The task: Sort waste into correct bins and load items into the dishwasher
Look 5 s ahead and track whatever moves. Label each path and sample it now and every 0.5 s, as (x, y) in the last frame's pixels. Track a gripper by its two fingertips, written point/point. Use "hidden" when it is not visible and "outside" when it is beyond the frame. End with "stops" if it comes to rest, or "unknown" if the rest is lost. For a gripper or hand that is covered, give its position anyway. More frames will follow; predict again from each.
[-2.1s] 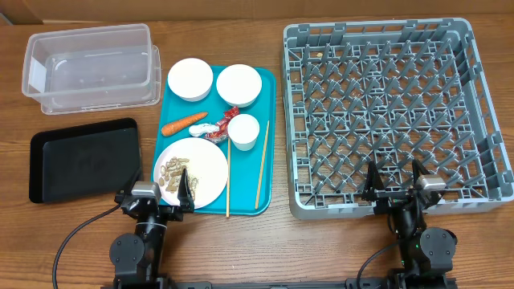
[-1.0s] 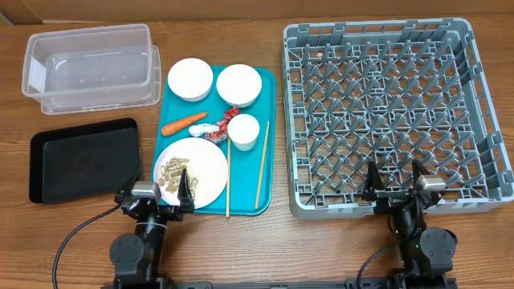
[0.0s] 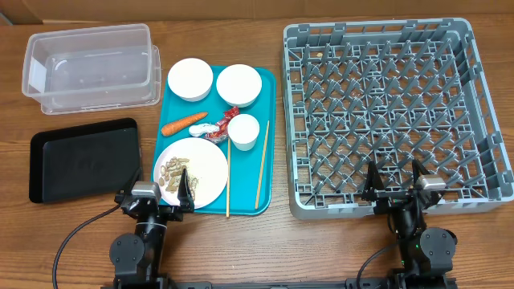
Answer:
white cup: (243, 132) (243, 132) (243, 132) (243, 132) (243, 132) (243, 132) (243, 132) (252, 126) (267, 116) (281, 106) (301, 114)
robot's left gripper: (142, 169)/(184, 171) (141, 169)/(184, 170) (137, 177)/(180, 175) (124, 167)/(169, 162) (117, 155)/(164, 147) (130, 129)/(175, 123) (199, 118)/(232, 118) (227, 127)/(239, 127) (234, 126)/(234, 126) (258, 97)/(259, 97) (285, 107)/(285, 107)
robot's right gripper: (372, 162)/(413, 161) (372, 162)/(413, 161) (371, 166)/(412, 166) (378, 149)/(423, 152) (375, 148)/(419, 152) (374, 149)/(419, 152) (374, 149)/(418, 152) (372, 148)/(416, 152) (373, 149)/(416, 153) (353, 137)/(388, 130) (327, 147)/(339, 122)

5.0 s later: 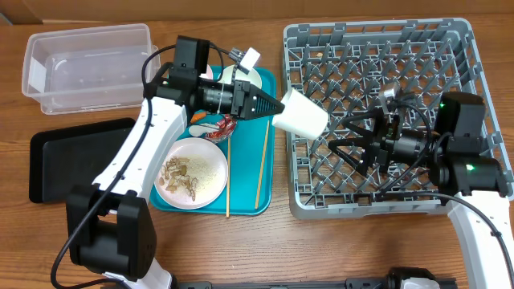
white cup: (300, 114) (313, 111) (322, 110) (324, 112) (321, 114) (320, 113) (344, 107) (390, 98) (463, 137) (474, 157) (469, 161)
robot's left gripper: (284, 107)/(284, 107) (296, 107)/(296, 107) (304, 112)/(304, 112) (304, 112)/(304, 112) (304, 113)/(304, 113) (302, 113)/(304, 111) (284, 113)/(300, 105) (198, 119)/(237, 110) (181, 122)/(221, 113) stops
robot's right gripper: (329, 145)/(341, 122) (320, 148)/(333, 122) (320, 138)/(340, 113) (320, 135)/(336, 110) (321, 134)/(331, 113) (321, 132)/(331, 112) (326, 125)/(340, 111) (385, 113)/(410, 115) (463, 139)/(485, 156) (473, 154)/(495, 172) (467, 146)/(502, 177)

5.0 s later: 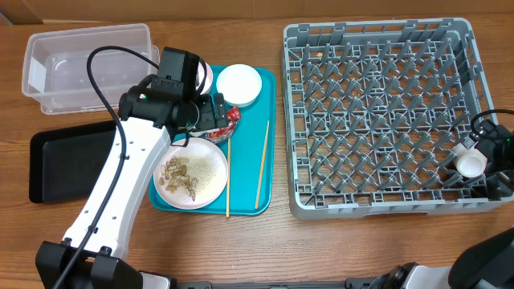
white bowl: (239, 85) (239, 85) (239, 85) hidden hidden (239, 85) (266, 62) (333, 31) (376, 46) (369, 60) (368, 70)
robot's left gripper: (180, 123)/(220, 114) (180, 123)/(220, 114) (201, 73)/(241, 68) (234, 79)/(264, 79) (246, 94)/(271, 95) (259, 94)/(260, 94) (270, 72)/(270, 72) (354, 14)/(354, 14) (375, 44)/(375, 44) (367, 49)/(367, 49) (372, 58)/(372, 58)
robot's right gripper: (467, 146)/(501, 177) (452, 141)/(483, 172) (380, 127)/(415, 139) (371, 129)/(407, 138) (371, 130)/(407, 140) (371, 132)/(407, 141) (392, 140)/(434, 154) (415, 143)/(458, 163) stops

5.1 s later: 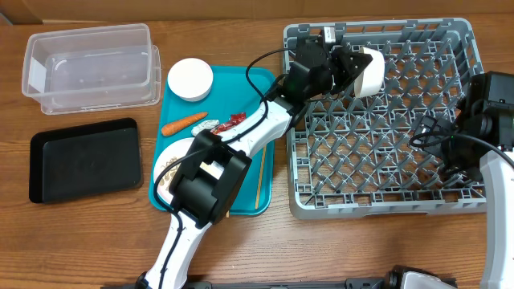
white bowl: (369, 72) (349, 72) (338, 76) (338, 76) (338, 76) (338, 76) (338, 76) (338, 76) (338, 76) (338, 76) hidden
pale pink bowl: (190, 79) (190, 79) (190, 79) (190, 79) hidden hidden hidden (275, 34) (392, 52) (410, 79) (394, 98)
robot's left gripper: (370, 58)/(370, 58) (331, 57)/(346, 37) (312, 77)/(331, 60) (215, 54)/(253, 48) (192, 77)/(227, 73) (204, 92)/(217, 92) (213, 79)/(213, 79) (295, 34)/(295, 34) (415, 49)/(415, 49) (417, 74)/(417, 74) (404, 86)/(405, 85)
robot's right gripper: (415, 142)/(458, 164) (415, 142)/(458, 163) (415, 142)/(458, 163) (414, 142)/(457, 163) (414, 142)/(457, 163) (414, 142)/(457, 164) (414, 142)/(457, 164) (422, 147)/(466, 170) (445, 150)/(489, 179) stops

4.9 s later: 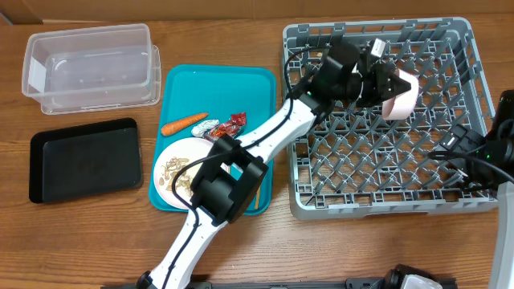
pale pink bowl: (400, 96) (378, 104) (369, 108) stops
red foil wrapper: (225, 128) (225, 128) (225, 128) (225, 128) (225, 128) (223, 128) (222, 124) (209, 110) (145, 124) (120, 142) (119, 148)
robot's left gripper: (407, 85)/(407, 85) (355, 78)/(374, 65) (307, 82)/(338, 77) (203, 98)/(244, 96) (212, 119)/(249, 121) (228, 126)/(234, 127) (230, 123)/(230, 123) (210, 92)/(210, 92) (140, 110)/(140, 110) (107, 126)/(107, 126) (100, 143)/(125, 129)

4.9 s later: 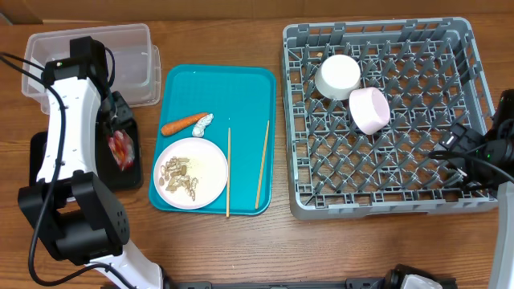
crumpled white napkin: (202, 124) (202, 124) (202, 124) (202, 124) (202, 125) (202, 126) (201, 125) (178, 115) (133, 124) (103, 133) hidden
robot's left gripper: (104, 138)/(119, 130) (125, 121)/(153, 111) (179, 108)/(209, 109) (188, 123)/(210, 125) (193, 127)/(211, 127) (197, 130)/(208, 130) (201, 132)/(202, 132) (180, 111)/(181, 111) (142, 126)/(142, 125) (92, 146)/(92, 145) (91, 151)/(91, 150)

